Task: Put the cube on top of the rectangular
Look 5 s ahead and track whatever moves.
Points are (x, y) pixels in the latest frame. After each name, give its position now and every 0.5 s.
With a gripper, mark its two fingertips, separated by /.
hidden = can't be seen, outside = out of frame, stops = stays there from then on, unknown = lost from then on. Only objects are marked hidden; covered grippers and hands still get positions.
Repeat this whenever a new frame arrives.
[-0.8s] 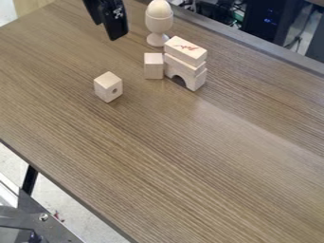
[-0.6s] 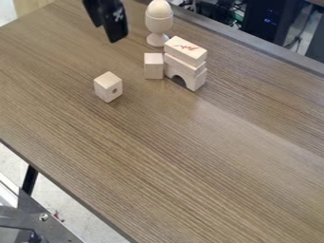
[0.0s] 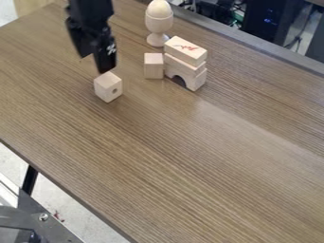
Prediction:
wooden cube with hole: (108, 87) (108, 86) (106, 84) (118, 64) (152, 35) (170, 23) (175, 25) (178, 29) (180, 31) stops
black robot gripper: (107, 70)/(88, 55) (111, 87)/(92, 70) (110, 87)/(98, 76) (122, 67)/(108, 56) (155, 36)/(141, 25) (173, 22)/(159, 12) (179, 24)/(164, 15) (183, 28)/(168, 20) (185, 31)/(170, 23) (187, 35)/(170, 25) (188, 37)/(166, 26)

